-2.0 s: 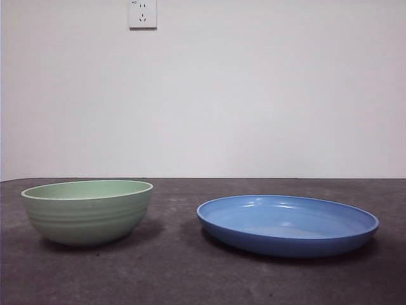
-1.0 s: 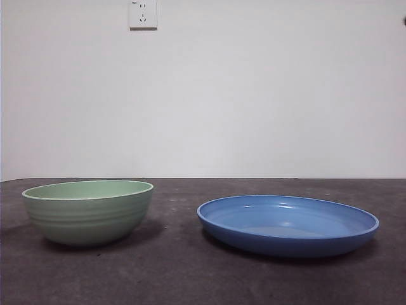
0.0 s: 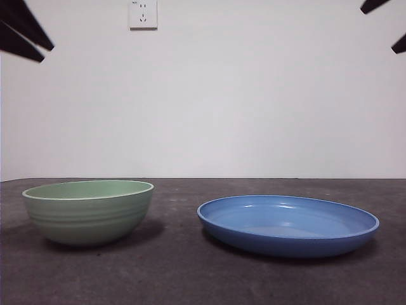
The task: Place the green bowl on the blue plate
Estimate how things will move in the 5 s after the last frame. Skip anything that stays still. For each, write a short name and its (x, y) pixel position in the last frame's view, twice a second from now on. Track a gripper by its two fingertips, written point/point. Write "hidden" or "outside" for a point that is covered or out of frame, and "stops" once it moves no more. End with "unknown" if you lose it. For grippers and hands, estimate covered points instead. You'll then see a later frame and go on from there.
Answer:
green bowl: (88, 212) (88, 212) (88, 212) (88, 212) (88, 212) (88, 212) (93, 199) (122, 139) (217, 121) (278, 190) (285, 204)
left gripper: (52, 48)/(43, 60) (77, 19)/(25, 81) (74, 63)/(16, 117) (72, 148)/(3, 187) (71, 186)/(11, 215) (56, 198)/(30, 211) (54, 195)/(46, 199) (81, 139)/(74, 143) (176, 126)/(170, 130) (230, 183)/(224, 188) (243, 189)/(226, 195)
right gripper: (363, 11)/(394, 50) (353, 3)/(405, 60) (354, 6)/(405, 62) (353, 5)/(405, 60) (353, 5)/(405, 60) (353, 5)/(405, 60) (353, 5)/(405, 60) (353, 5)/(405, 60) (353, 5)/(405, 60) (352, 1)/(402, 55) (351, 0)/(402, 55)

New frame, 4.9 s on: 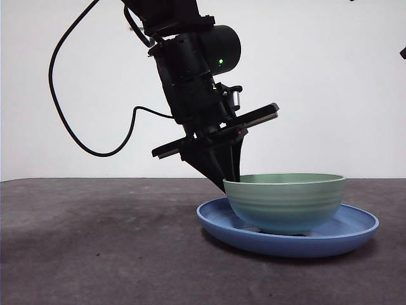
green bowl: (285, 203) (286, 206) (286, 206) (286, 206) (286, 206) (286, 206) (286, 206) (291, 198) (266, 205) (262, 205) (237, 194)
blue plate: (288, 226) (288, 226) (288, 226) (288, 226) (288, 226) (288, 226) (288, 226) (288, 226) (283, 226) (283, 225) (257, 216)
left gripper: (237, 194)/(231, 198) (265, 170)/(209, 185) outside outside outside outside outside outside outside outside outside
right gripper: (351, 0)/(402, 55) (351, 0)/(402, 55) (351, 0)/(402, 55) (352, 1)/(402, 56) (357, 9)/(405, 65) (347, 81)/(405, 128) (337, 146)/(379, 187) (337, 189)/(373, 218) (332, 175)/(359, 203) (339, 201)/(354, 215) (322, 213)/(329, 215)

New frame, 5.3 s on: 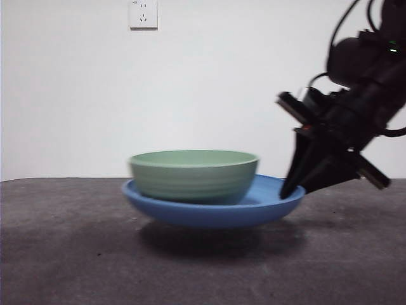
green bowl: (194, 179) (137, 212) (133, 215) stops
blue plate: (213, 200) (160, 235) (157, 237) stops
right gripper: (282, 196)/(290, 198) (238, 228)/(249, 232) (242, 178)/(283, 206) outside outside outside outside outside outside outside outside

